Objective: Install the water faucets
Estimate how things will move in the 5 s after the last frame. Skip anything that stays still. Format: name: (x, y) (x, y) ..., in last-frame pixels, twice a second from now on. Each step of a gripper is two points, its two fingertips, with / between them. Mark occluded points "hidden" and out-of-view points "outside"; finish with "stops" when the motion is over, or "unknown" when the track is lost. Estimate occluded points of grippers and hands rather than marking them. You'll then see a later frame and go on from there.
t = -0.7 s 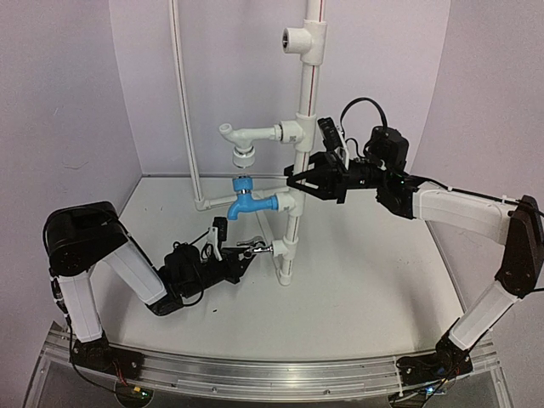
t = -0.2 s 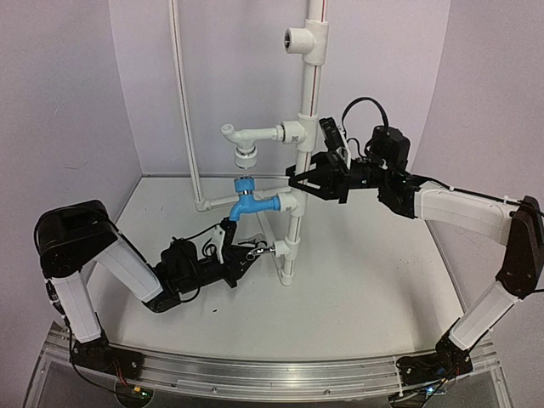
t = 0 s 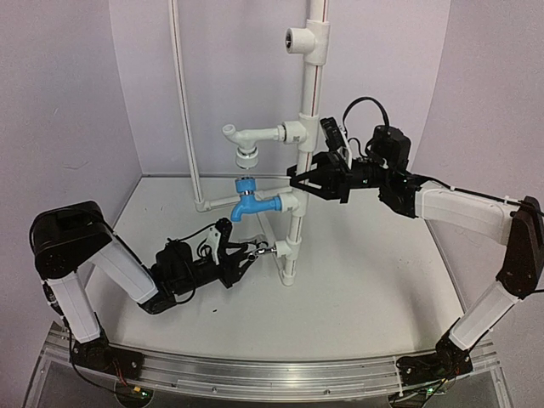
left gripper: (248, 245)/(257, 257) (248, 247)/(245, 263) (254, 249)/(247, 270) (263, 246)/(259, 272) (264, 241)/(259, 260) (267, 239)/(263, 249) (268, 242)/(267, 247) (265, 240)/(266, 245) (260, 231)/(261, 235) (254, 233)/(251, 242) (252, 237)/(247, 255)

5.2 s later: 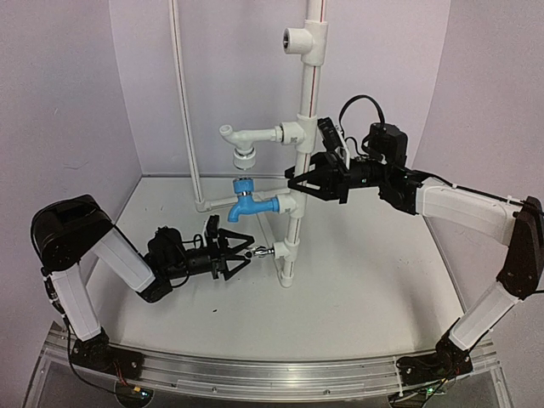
left gripper: (254, 239)/(250, 260) (264, 235)/(262, 261) (269, 229)/(267, 258) (268, 226)/(264, 254) (267, 228)/(263, 250) (267, 229)/(262, 247) (267, 231)/(262, 243) (271, 233)/(268, 240) (271, 236)/(271, 241) (268, 245)/(267, 249) (267, 256)/(266, 260)

